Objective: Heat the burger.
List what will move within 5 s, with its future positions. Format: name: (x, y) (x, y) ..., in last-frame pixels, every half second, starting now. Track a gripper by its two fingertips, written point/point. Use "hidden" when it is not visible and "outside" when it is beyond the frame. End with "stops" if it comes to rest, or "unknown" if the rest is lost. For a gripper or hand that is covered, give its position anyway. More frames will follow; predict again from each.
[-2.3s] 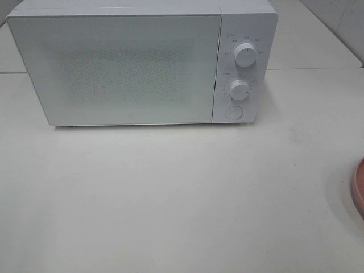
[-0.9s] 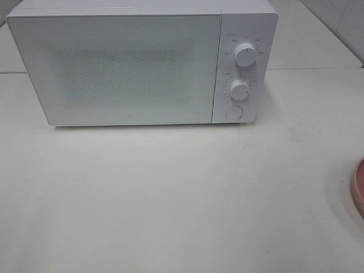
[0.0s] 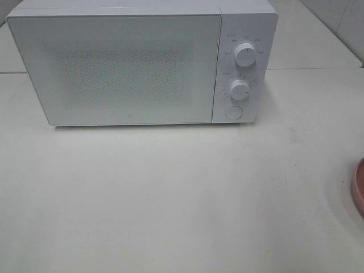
black robot gripper: outside outside (337, 74)/(343, 74) (290, 98)/(296, 99) (251, 116)/(257, 117) (256, 120)/(260, 123) (261, 123)/(262, 127) (250, 120)/(251, 125) (239, 117)/(240, 122) (233, 117)/(233, 122) (230, 115)/(230, 120)

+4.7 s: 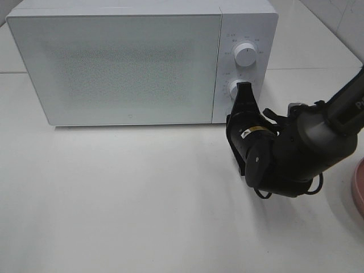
white microwave door: (121, 71) (121, 71) (121, 71) (121, 71) (106, 85) (81, 108) (57, 132) (43, 139) stops
black robot gripper: (231, 118)/(232, 122) (229, 114)/(229, 118) (233, 111)/(234, 115) (232, 111)/(233, 115) (232, 111)/(232, 115) (231, 111)/(232, 115) (231, 111)/(231, 115) (230, 106)/(231, 111) (237, 117)/(239, 121) (240, 144)/(245, 145) (270, 166)/(282, 166)

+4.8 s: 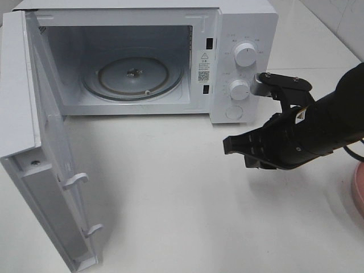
black robot gripper: (249, 163)/(257, 163) (300, 171)/(320, 171) (324, 187)/(363, 179) (325, 201)/(363, 192) (325, 215)/(363, 204) (344, 215)/(362, 206) (356, 214)/(363, 207) (360, 209)/(363, 203) (363, 203)/(363, 198) (361, 203)/(363, 198) (353, 209)/(358, 203)

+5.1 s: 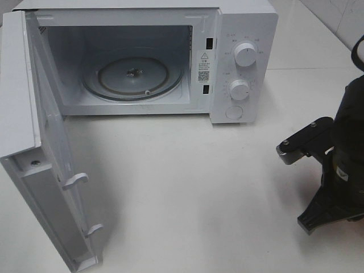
pink plate: hidden (340, 184) (318, 180) (280, 172) (245, 164) (216, 154) (188, 144) (175, 128) (171, 125) (160, 110) (149, 102)
burger: hidden (330, 151) (305, 151) (264, 150) (225, 147) (196, 138) (167, 128) (154, 112) (151, 109) (141, 95) (132, 86)
black robot gripper: (351, 210)/(356, 205) (329, 211)/(333, 206) (308, 204)/(311, 198) (288, 192)/(290, 185) (267, 179)/(268, 172) (243, 166)/(244, 158) (219, 152)/(221, 145) (209, 136)/(211, 129) (206, 132)/(207, 125) (188, 118)/(190, 111) (173, 111)/(174, 104)

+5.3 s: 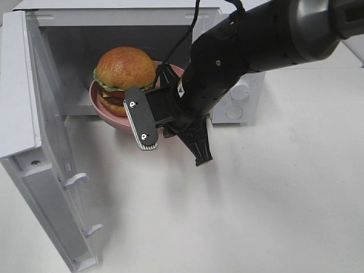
pink plate: (142, 97) (138, 84) (136, 78) (129, 74) (135, 71) (135, 73) stops
burger: (126, 81) (121, 68) (118, 61) (111, 57) (118, 55) (120, 58) stops
black robot gripper: (163, 106)/(165, 100) (152, 95)/(154, 89) (145, 90)/(146, 84) (137, 86)/(138, 80) (141, 83)/(142, 78) (140, 86)/(142, 80) (139, 92)/(141, 73) (140, 100)/(142, 63) (149, 104)/(151, 61) (160, 107)/(163, 62) (195, 126)/(208, 76)

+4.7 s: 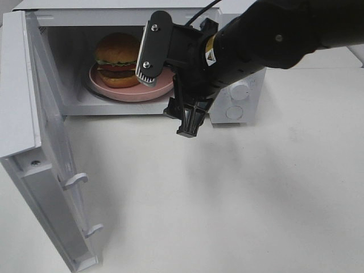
black robot gripper: (169, 113)/(174, 65) (213, 135)/(230, 83) (290, 185)/(324, 118) outside outside outside outside outside outside outside outside

